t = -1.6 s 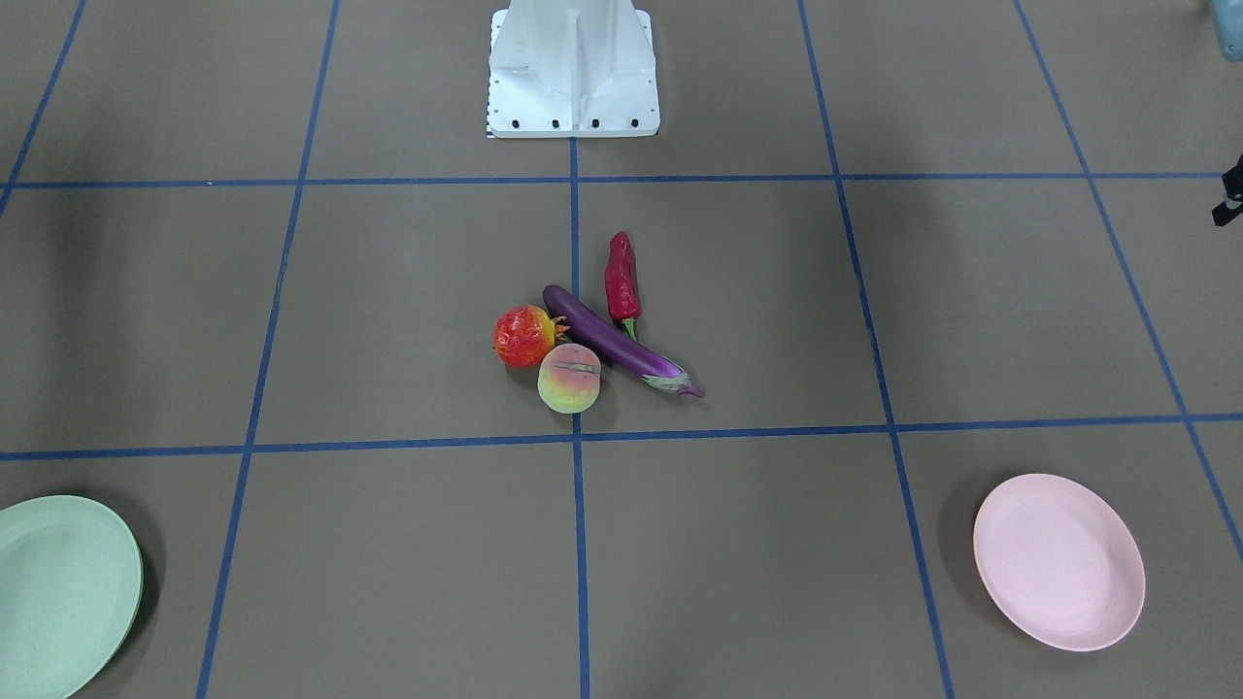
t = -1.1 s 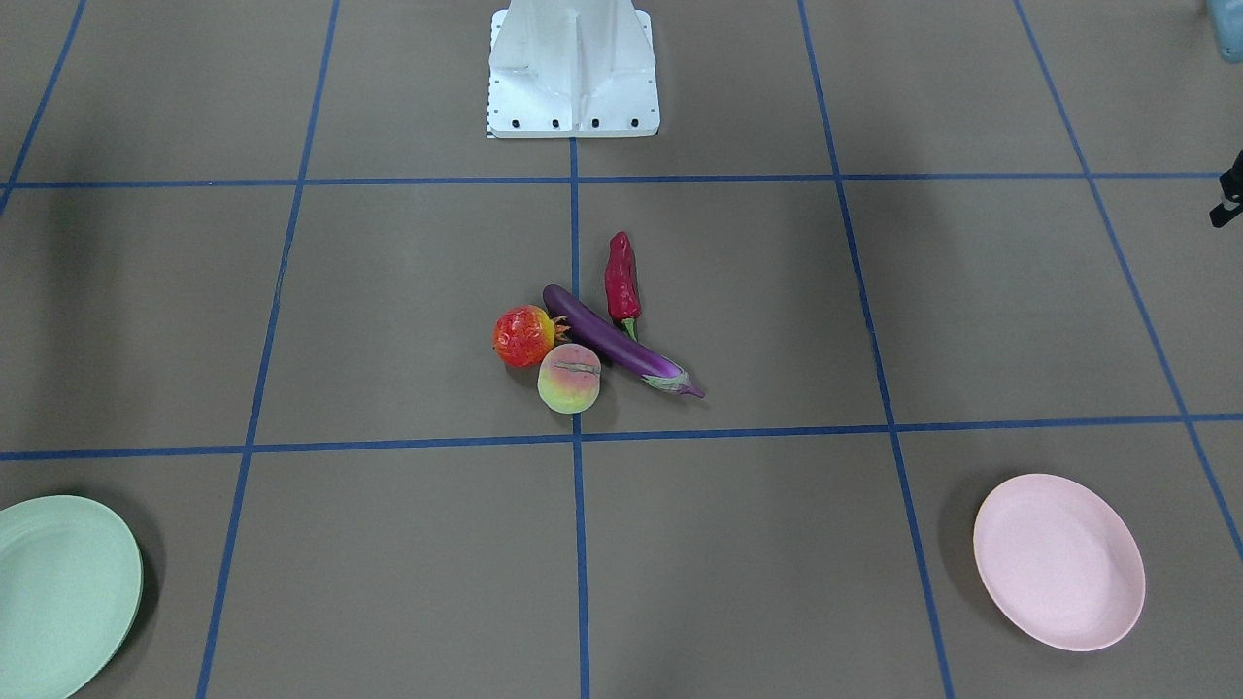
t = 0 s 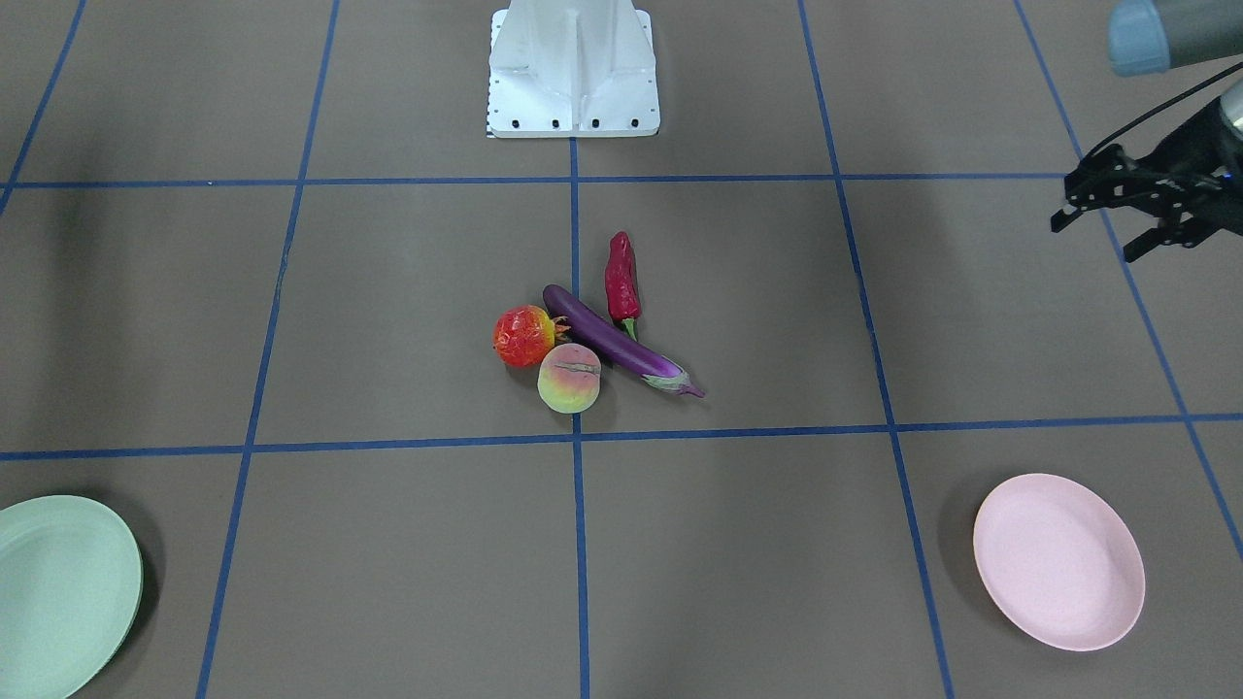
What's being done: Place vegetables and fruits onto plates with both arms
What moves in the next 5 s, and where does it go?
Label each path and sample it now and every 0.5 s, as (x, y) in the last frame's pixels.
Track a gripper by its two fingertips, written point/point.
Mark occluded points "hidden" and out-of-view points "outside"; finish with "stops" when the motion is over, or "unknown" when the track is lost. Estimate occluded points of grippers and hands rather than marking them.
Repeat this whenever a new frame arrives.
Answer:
red chili pepper: (621, 282) (621, 282) (621, 282) (621, 282) (633, 286) (734, 323) (836, 361) (920, 434) (1005, 507) (1076, 569) (1076, 569)
robot's left gripper: (1122, 258)/(1053, 230) (901, 271)/(836, 246) (721, 250)/(654, 234) (656, 282)/(592, 274) (654, 295)/(594, 290) (653, 305)/(627, 304) (840, 368)/(813, 374) (1047, 515)/(1024, 531) (1112, 565)/(1093, 586) (1165, 586)/(1124, 636) (1147, 585)/(1101, 640)
robot's right gripper: outside outside outside outside outside outside outside outside (111, 292)/(34, 309) (331, 300)/(256, 307) (497, 316)/(428, 315)

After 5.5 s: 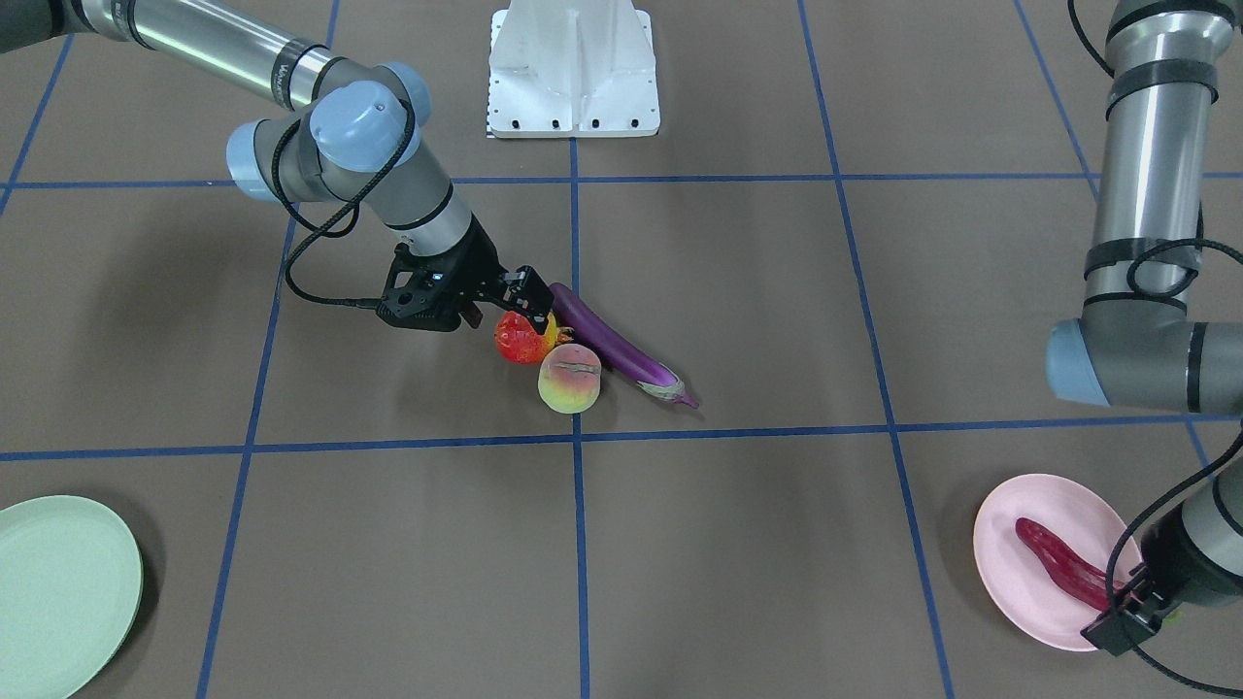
red pomegranate: (526, 334) (526, 334) (526, 334) (520, 336) (483, 360) (431, 394) (222, 507) (111, 549) (22, 580) (5, 576) (9, 575)
purple eggplant: (618, 348) (618, 348) (618, 348) (618, 348) (618, 348) (618, 348) (618, 348) (618, 348) (618, 346) (619, 339) (689, 330)
robot's left gripper: (1140, 585)/(1094, 639) (1136, 584)/(1089, 639) (1131, 583)/(1084, 636) (1120, 579)/(1073, 633) (1088, 571)/(1039, 624) (886, 487)/(844, 540) (713, 395)/(686, 450) (660, 355)/(635, 406) (652, 347)/(628, 392) (644, 357)/(634, 377) (708, 341)/(694, 361)
robot's right gripper: (541, 329)/(480, 324) (544, 330)/(484, 324) (547, 332)/(487, 325) (548, 334)/(492, 326) (543, 337)/(495, 328) (461, 389)/(411, 377) (261, 500)/(199, 488) (87, 564)/(14, 555) (52, 572)/outside (28, 578)/outside (38, 573)/outside

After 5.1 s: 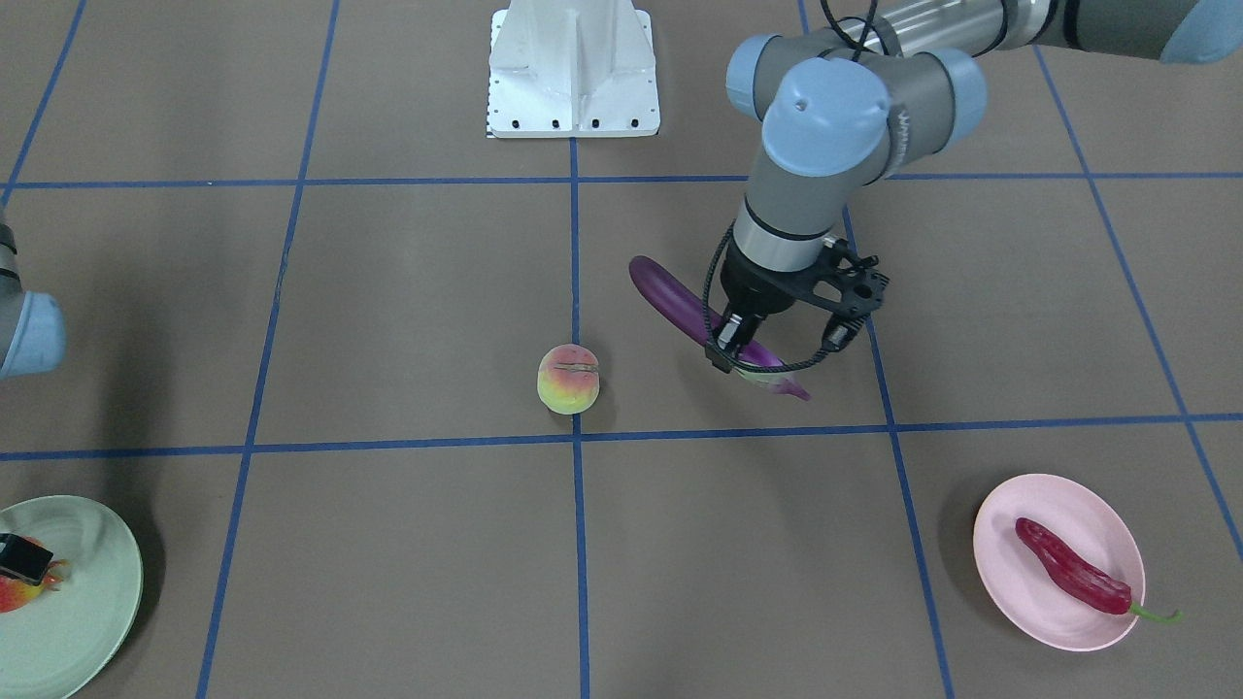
purple eggplant: (711, 328) (914, 467) (1013, 527) (1090, 574) (1090, 583) (1086, 591) (1079, 596) (1071, 602) stops
robot's left gripper: (743, 352)/(728, 373) (945, 480)/(935, 505) (1086, 569)/(1077, 595) (1125, 595)/(1114, 619) (1127, 605)/(1115, 630) (1123, 597)/(1101, 643) (1117, 586)/(1084, 651) (1123, 595)/(1081, 656) (1103, 584)/(1058, 641) (1102, 505)/(1049, 543) (1100, 461)/(1044, 498)
robot's right gripper: (42, 574)/outside (127, 541)/(46, 531) (202, 499)/(128, 488) (221, 485)/(149, 474) (223, 479)/(151, 469) (235, 473)/(164, 463) (265, 464)/(196, 453) (394, 406)/(332, 393) (522, 361)/(459, 353) (573, 354)/(506, 345) (597, 368)/(530, 356)

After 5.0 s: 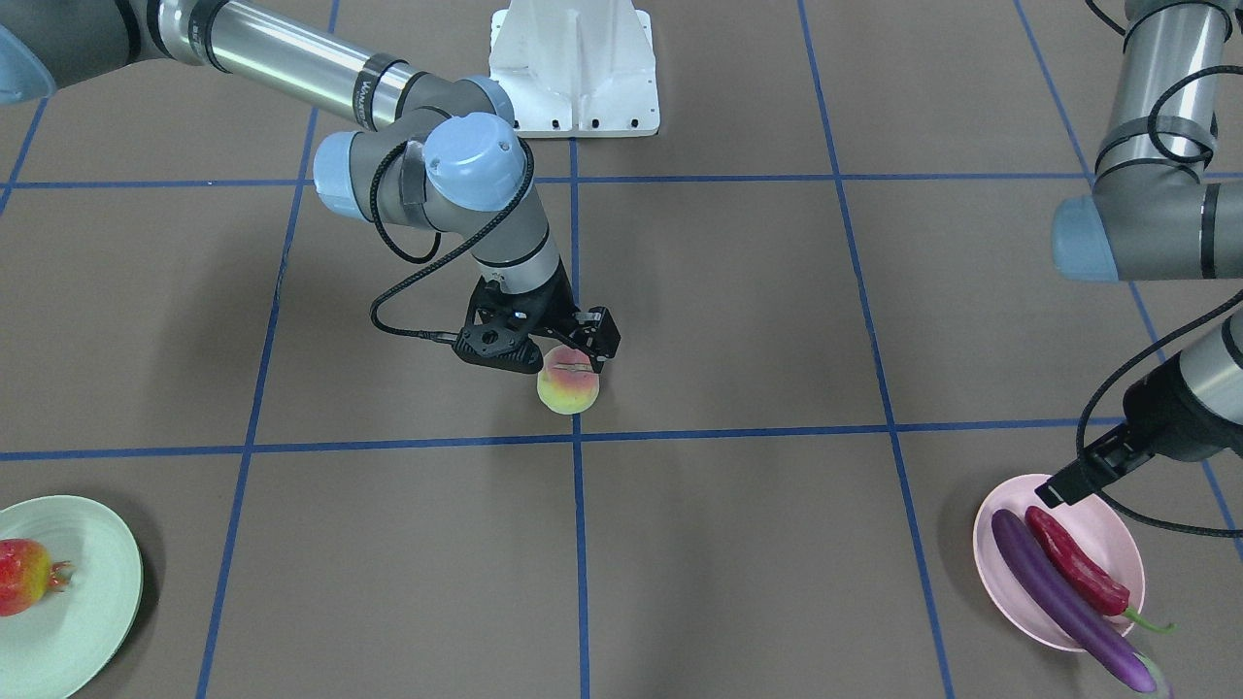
yellow-pink peach: (569, 379) (569, 380) (569, 381) (569, 382) (568, 384) (549, 407) (357, 514) (166, 621) (125, 631) (96, 633) (70, 635)
robot's left gripper: (1100, 462)/(1045, 499) (1098, 456)/(1042, 493) (1104, 459)/(1050, 499) (1107, 456)/(1053, 496) (1106, 454)/(1052, 494) (1104, 422)/(1050, 457) (1088, 358)/(1033, 389) (1064, 330)/(1007, 357) (1053, 329)/(996, 356) (1047, 328)/(989, 354) (1050, 299)/(991, 322)
robot's right gripper: (596, 366)/(529, 355) (601, 378)/(536, 364) (604, 385)/(540, 369) (604, 385)/(541, 369) (601, 387)/(545, 372) (581, 411)/(525, 397) (415, 524)/(348, 510) (213, 622)/(140, 599) (93, 662)/(20, 631) (81, 667)/(5, 636) (84, 635)/outside

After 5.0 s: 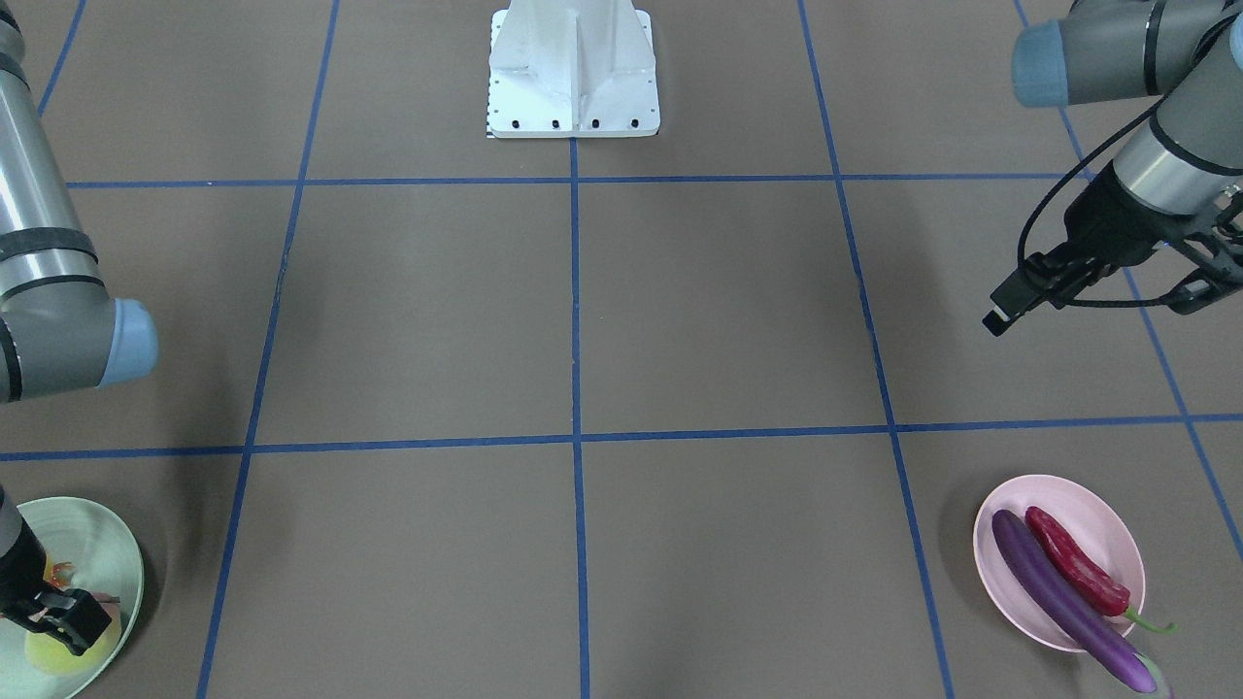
robot's left gripper: (1049, 306)/(990, 329) (1084, 227)/(1015, 232) (1142, 191)/(1067, 186) (1234, 189)/(1162, 180) outside/(1208, 189) outside/(1221, 202) outside/(1234, 219) outside/(1241, 223) outside/(1227, 222) outside/(1239, 216) outside
robot's right gripper: (84, 644)/outside (41, 521)/outside outside outside outside outside outside outside outside outside outside

